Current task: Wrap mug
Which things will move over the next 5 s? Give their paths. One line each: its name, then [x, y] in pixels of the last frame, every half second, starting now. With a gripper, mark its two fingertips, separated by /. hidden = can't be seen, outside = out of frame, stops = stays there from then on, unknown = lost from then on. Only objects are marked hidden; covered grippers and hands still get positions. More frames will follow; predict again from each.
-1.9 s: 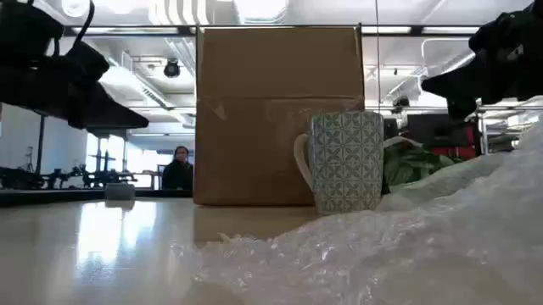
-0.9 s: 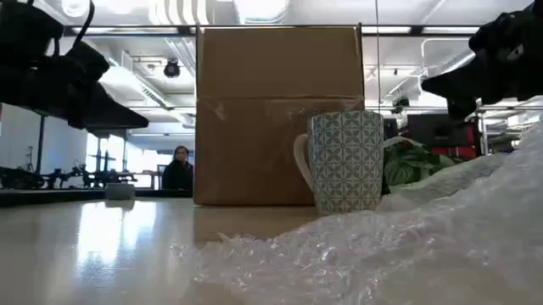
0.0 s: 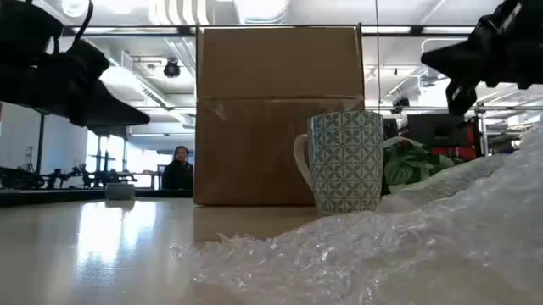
patterned ceramic mug: [343, 162] [343, 162] [343, 162] [343, 162] [354, 149] [384, 152] [419, 159] [453, 166] stops
brown cardboard box: [279, 116] [279, 116] [279, 116] [279, 116] [279, 116] [284, 116] [289, 116] [294, 116] [286, 118] [281, 119] [281, 119]
left gripper: [149, 120]/[124, 136] [160, 47]/[117, 91] [196, 68]/[152, 87] [197, 73]/[155, 83] [189, 80]/[149, 88] [200, 82]/[158, 92] [216, 82]/[170, 95] [232, 82]/[182, 99] [233, 87]/[178, 91] [229, 60]/[176, 76] [227, 41]/[178, 72]
right gripper: [422, 58]/[455, 114] [423, 15]/[446, 76] [394, 66]/[371, 56] [370, 107]/[341, 86] [367, 130]/[356, 114] [381, 124]/[377, 108] [398, 113]/[397, 94] [416, 101]/[417, 80] [441, 53]/[420, 39] [474, 27]/[431, 14] [522, 114]/[495, 94]

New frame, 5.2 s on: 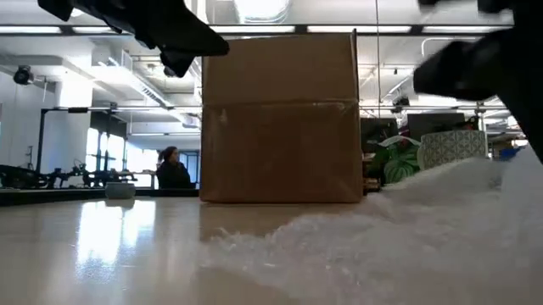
clear bubble wrap sheet: [420, 240] [433, 53] [434, 79] [353, 120] [280, 165] [276, 160] [276, 159] [281, 173] [289, 198] [292, 207] [290, 205]
stack of bubble wrap: [484, 203] [507, 199] [506, 228] [506, 229] [506, 227] [506, 225] [506, 225] hidden hidden hidden hidden
left gripper: [228, 49]/[180, 76] [182, 37]/[171, 36] [171, 7]/[155, 10] [177, 6]/[146, 18] [177, 6]/[146, 19] [182, 30]/[143, 43] [187, 97]/[149, 101] [197, 141]/[168, 140] [211, 158]/[190, 158] [239, 152]/[222, 152] [278, 129]/[260, 129]
right gripper: [541, 169]/[530, 148] outside outside outside [194, 90]/[202, 79] [272, 35]/[271, 25] [322, 60]/[323, 46] [350, 65]/[342, 48] [405, 32]/[392, 21] [437, 47]/[423, 37] [454, 93]/[443, 82]

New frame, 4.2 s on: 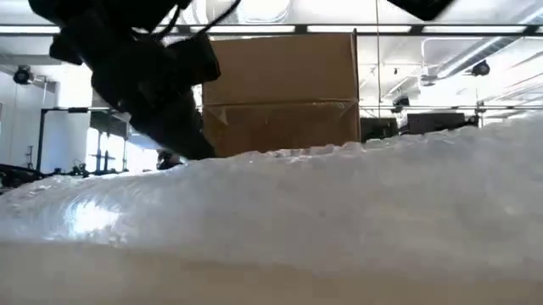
clear bubble wrap sheet: [293, 208] [291, 206] [290, 205] [283, 184] [271, 149] [271, 152] [271, 152] [271, 157] [268, 176] [271, 190] [271, 204]
left gripper: [216, 165]/[199, 165] [255, 143]/[237, 143] [293, 120]/[275, 120] [324, 102]/[305, 102] outside outside outside [157, 215]/[126, 210] [212, 164]/[192, 169] [225, 114]/[211, 108] [216, 138]/[209, 138]
right gripper: [427, 19]/[411, 10] [444, 65]/[431, 55] [461, 111]/[451, 100] [479, 141]/[468, 130] [480, 132]/[463, 119] [455, 111]/[443, 98] [450, 132]/[440, 114] [470, 176]/[457, 150] [495, 134]/[484, 116] [470, 76]/[467, 41] [457, 136]/[454, 121]

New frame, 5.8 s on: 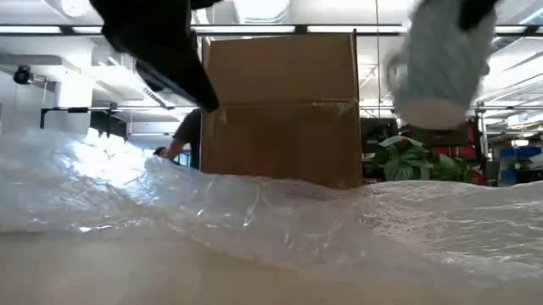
patterned ceramic mug: [442, 61] [327, 131] [309, 147] [309, 148] [309, 149] [309, 150] [309, 150] [309, 150] [302, 150] [305, 150] [309, 150]
clear bubble wrap sheet: [271, 210] [271, 212] [271, 219] [271, 221] [272, 223] [277, 222] [290, 216] [321, 191] [327, 186] [327, 188] [324, 190]
left gripper: [216, 108]/[206, 108] [193, 65]/[141, 66] [190, 65]/[137, 66] [190, 65]/[137, 66] [193, 62]/[139, 64] [203, 56]/[145, 60] [207, 55]/[145, 59] [214, 53]/[149, 58] [273, 65]/[187, 72] [287, 85]/[202, 98] [291, 88]/[205, 104]
right gripper: [466, 30]/[454, 17] [349, 109]/[339, 89] [342, 87]/[319, 78] outside [470, 145]/[473, 129] [484, 189]/[476, 180] [447, 150]/[444, 141] [344, 74]/[353, 72] [324, 56]/[333, 56] [306, 35]/[321, 38] [364, 80]/[363, 73]

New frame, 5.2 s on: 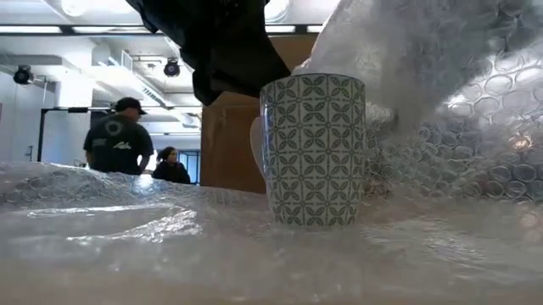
patterned ceramic mug: [311, 150] [311, 151] [309, 151] [309, 151] [308, 150] [306, 149] [302, 150] stops
clear bubble wrap sheet: [322, 191] [317, 186] [316, 185] [317, 186] [316, 188] [312, 191] [270, 190] [249, 184] [248, 184] [262, 190] [240, 176]
left gripper: [293, 88]/[206, 104] [292, 88]/[206, 103] [231, 28]/[190, 52] [263, 18]/[213, 60] [291, 42]/[224, 86] [287, 85]/[210, 112] [280, 63]/[202, 96] [283, 49]/[196, 82] [290, 78]/[201, 102] [294, 88]/[205, 112] [293, 85]/[205, 111]
right gripper: [395, 106]/[386, 93] [370, 85]/[361, 72] [344, 84]/[336, 71] [342, 85]/[333, 72] [334, 65]/[334, 61] [314, 25]/[331, 38] [322, 63]/[313, 53] [321, 78]/[313, 66] [321, 70]/[312, 58] [319, 61]/[311, 48] [313, 54]/[304, 39]

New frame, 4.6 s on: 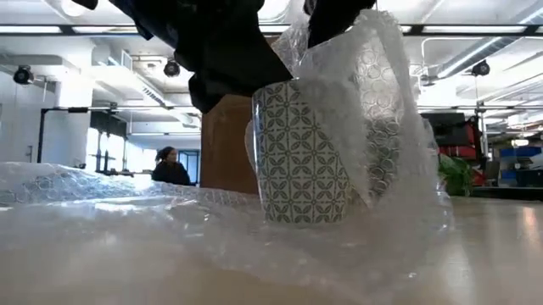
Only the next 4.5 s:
patterned ceramic mug: [301, 151] [301, 151] [304, 150] [316, 147] [323, 149] [325, 149] [332, 148] [332, 149] [321, 150] [318, 151]
clear bubble wrap sheet: [265, 191] [233, 172] [216, 165] [293, 205] [307, 202] [269, 217] [286, 222] [293, 223] [276, 225] [227, 220]
left gripper: [295, 88]/[205, 112] [293, 85]/[204, 111] [294, 85]/[205, 110] [297, 78]/[210, 101] [308, 82]/[216, 109] [311, 83]/[218, 112] [317, 84]/[221, 113] [316, 85]/[222, 112] [316, 85]/[221, 114] [311, 82]/[221, 113]
right gripper: [318, 61]/[310, 47] [312, 53]/[302, 37] [327, 64]/[316, 49] [322, 78]/[310, 64] [358, 38]/[347, 26] [351, 64]/[329, 53] [355, 82]/[333, 70] [375, 77]/[342, 52] [347, 67]/[325, 40] [346, 91]/[325, 72]

